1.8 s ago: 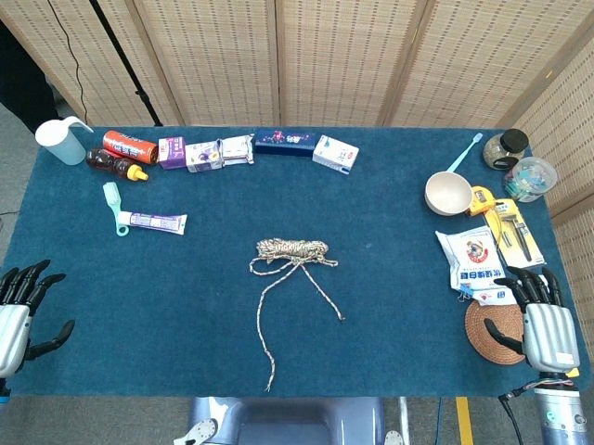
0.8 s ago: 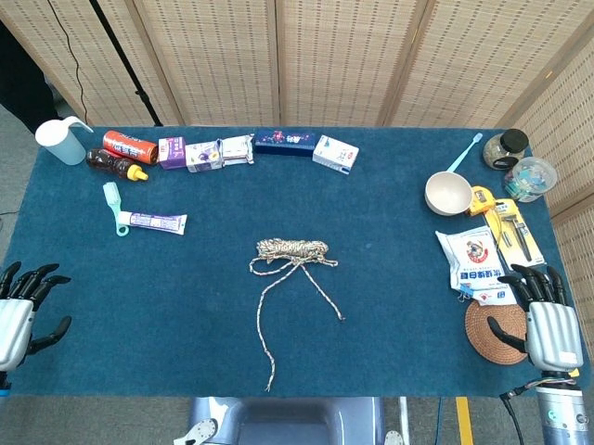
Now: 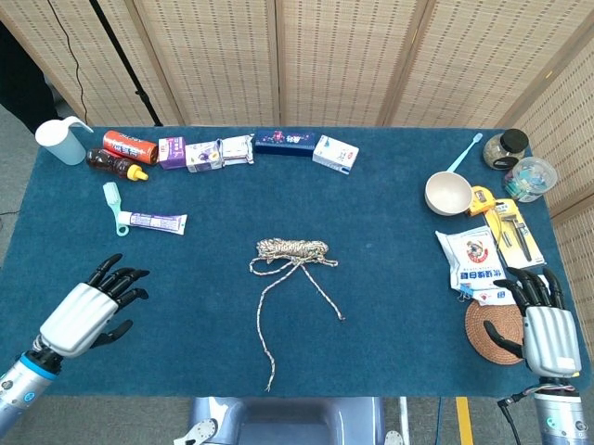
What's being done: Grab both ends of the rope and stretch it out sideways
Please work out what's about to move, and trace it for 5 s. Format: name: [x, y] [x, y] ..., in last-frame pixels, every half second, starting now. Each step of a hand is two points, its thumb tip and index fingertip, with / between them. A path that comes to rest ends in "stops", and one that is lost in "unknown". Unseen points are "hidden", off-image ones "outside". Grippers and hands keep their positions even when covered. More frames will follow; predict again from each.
left robot hand: [131, 322]/[148, 297] [150, 322]/[167, 299] [134, 313]/[148, 287] [108, 303]/[119, 276] [90, 300]/[98, 271] [73, 298]/[80, 269] [68, 301]/[75, 271] [66, 302]/[73, 273] [68, 302]/[75, 273] stops
right robot hand: [485, 322]/[494, 283] [472, 324]/[477, 284] [426, 316]/[423, 281] [369, 313]/[358, 282] [343, 314]/[329, 284] [326, 316]/[309, 286] [326, 317]/[312, 288] [328, 317]/[314, 289] [332, 313]/[321, 291] [342, 303]/[332, 281] [349, 296]/[340, 279]

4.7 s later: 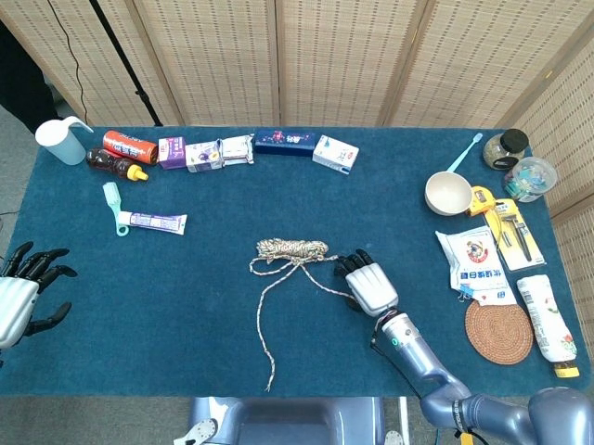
left robot hand: [70, 303]/[76, 274] [71, 303]/[77, 274] [70, 303]/[76, 274] [72, 302]/[79, 274] [72, 303]/[79, 274] [73, 303]/[79, 274] [76, 304]/[82, 275] [82, 306]/[90, 278] [110, 315]/[121, 290] [163, 333]/[183, 313] [212, 345]/[232, 330]
right robot hand: [348, 299]/[337, 274] [349, 296]/[340, 280] [347, 295]/[340, 281] [347, 294]/[341, 282] [345, 294]/[342, 285] [349, 292]/[348, 285] [351, 290]/[349, 284] [349, 290]/[347, 284] stops

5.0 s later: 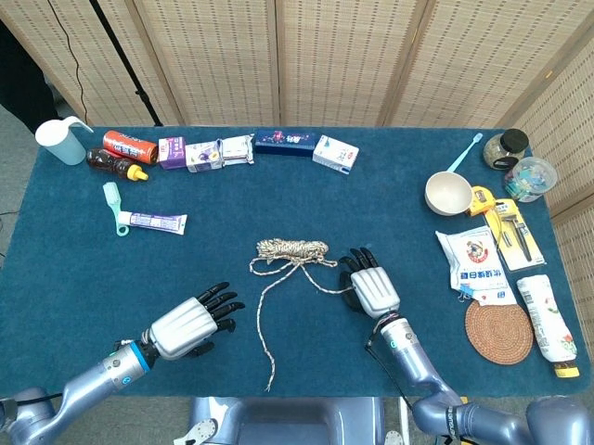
left robot hand: [212, 345]/[232, 330] [237, 352]/[253, 339] [249, 354]/[263, 345] [259, 354]/[271, 347] [268, 354]/[278, 348] [274, 353]/[282, 349] [276, 353]/[282, 350] [275, 352]/[280, 350] [270, 349]/[274, 347] [258, 342]/[262, 340] [243, 333]/[247, 331]

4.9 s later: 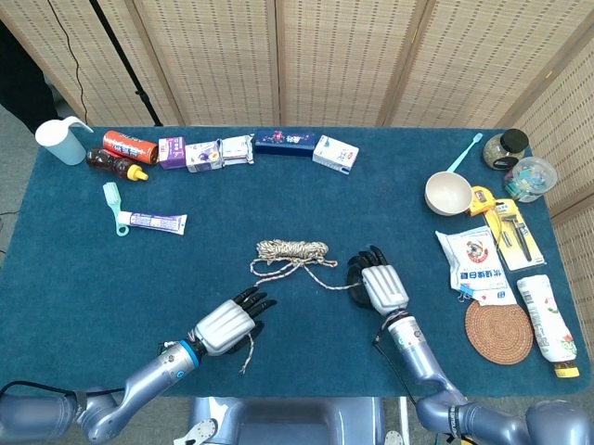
speckled beige rope bundle: [288, 264] [283, 263] [280, 262] [279, 260] [277, 258] [277, 261] [277, 259] [277, 259] [279, 259] [282, 261] [280, 266]
left robot hand: [249, 336]/[253, 334] [219, 321]/[223, 319] [181, 304]/[184, 300] [146, 290]/[148, 286] [115, 281]/[117, 277] [89, 275]/[92, 272] [73, 274]/[76, 270] [86, 272]/[89, 268] [131, 269]/[134, 266] [176, 272]/[180, 269] [185, 284]/[203, 238]
right robot hand: [352, 288]/[351, 283] [363, 282]/[361, 276] [380, 274]/[378, 269] [399, 267]/[397, 262] [418, 262]/[416, 257] [436, 259]/[436, 254] [448, 259]/[448, 254] [430, 262]/[429, 258] [395, 268]/[393, 264] [367, 274]/[365, 270] [373, 276]/[363, 240]

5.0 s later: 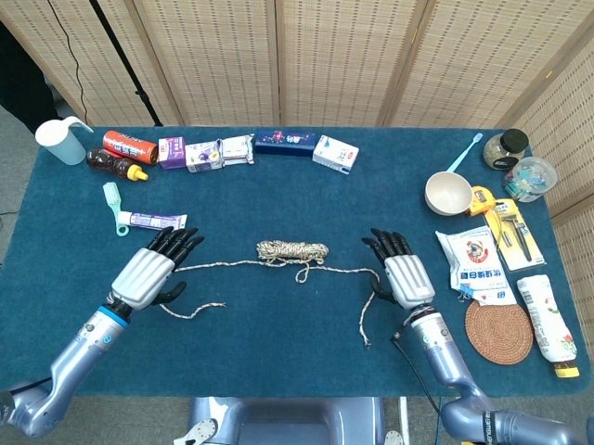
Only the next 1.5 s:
left robot hand: [185, 284]/[203, 238] [138, 281]/[147, 233] [90, 285]/[89, 235] [47, 311]/[39, 258]
right robot hand: [373, 276]/[363, 240] [409, 270]/[401, 243] [446, 270]/[439, 249] [479, 287]/[471, 267]

